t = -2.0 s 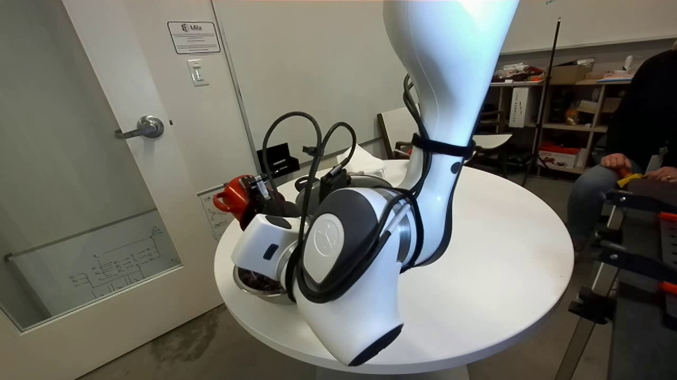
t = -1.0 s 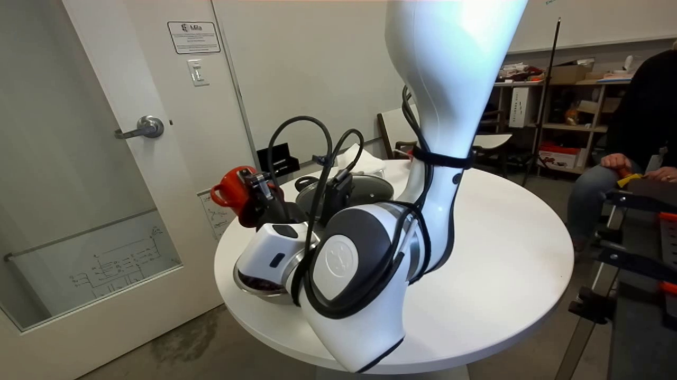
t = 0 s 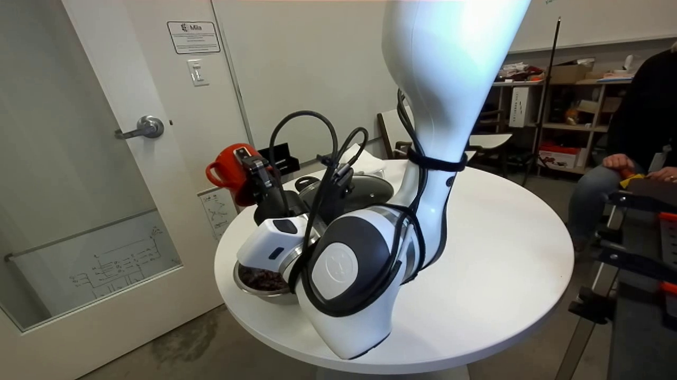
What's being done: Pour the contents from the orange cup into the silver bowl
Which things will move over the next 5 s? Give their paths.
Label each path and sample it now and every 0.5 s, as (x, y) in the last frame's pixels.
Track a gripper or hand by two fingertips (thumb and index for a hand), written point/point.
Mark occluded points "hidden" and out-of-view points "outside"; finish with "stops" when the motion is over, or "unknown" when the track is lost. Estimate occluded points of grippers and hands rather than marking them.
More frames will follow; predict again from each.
orange cup: (234, 173) (235, 167) (230, 170) (230, 162) (228, 150) (222, 147) (230, 150) (251, 171) (269, 191) (275, 204) (264, 201)
human hand on the left: (633, 166)/(628, 176) (645, 168)/(643, 177) (660, 172)/(666, 180) (673, 172)/(673, 180) (661, 169)/(663, 179) (647, 172)/(651, 179) (651, 173)/(656, 180) stops
gripper: (235, 150)/(235, 153) (236, 143)/(236, 146) (233, 147)/(234, 149) (234, 138)/(234, 141) (233, 129)/(233, 132) (229, 120)/(229, 124) (229, 124)/(229, 127) (250, 156)/(250, 159) (276, 183)/(275, 186) (277, 194)/(276, 197) (281, 202)/(280, 204)

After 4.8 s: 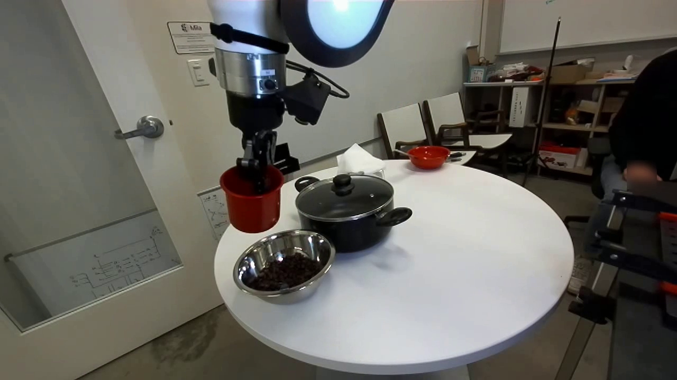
orange cup: (252, 197) (282, 206) (313, 215) (338, 217) (384, 218) (419, 223) (425, 220) stops
gripper: (263, 192)/(262, 194) (308, 209)/(307, 210) (320, 208)/(320, 210) (342, 211)/(341, 213) (383, 212)/(383, 214) (420, 219)/(420, 220) (435, 217)/(435, 219) (432, 214)/(431, 216) (439, 219)/(438, 220) stops

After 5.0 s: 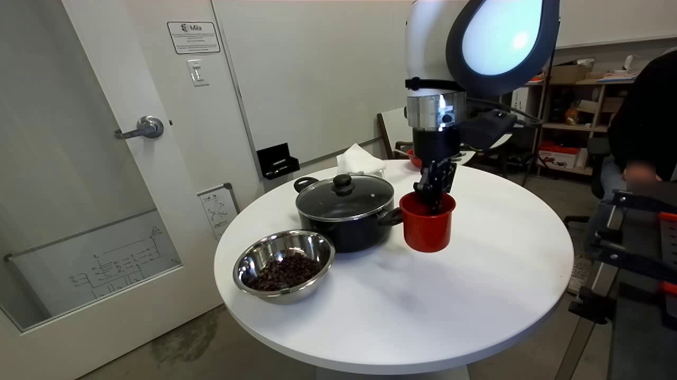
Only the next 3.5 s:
orange cup: (427, 222) (436, 219) (444, 216) (447, 217) (439, 213) stops
gripper: (436, 219)/(435, 220) (441, 214)/(440, 215) (455, 216)/(453, 217) (459, 219)/(457, 220) (453, 216)/(451, 217) (458, 216)/(449, 218) (471, 204)/(444, 207) (505, 187)/(469, 190)

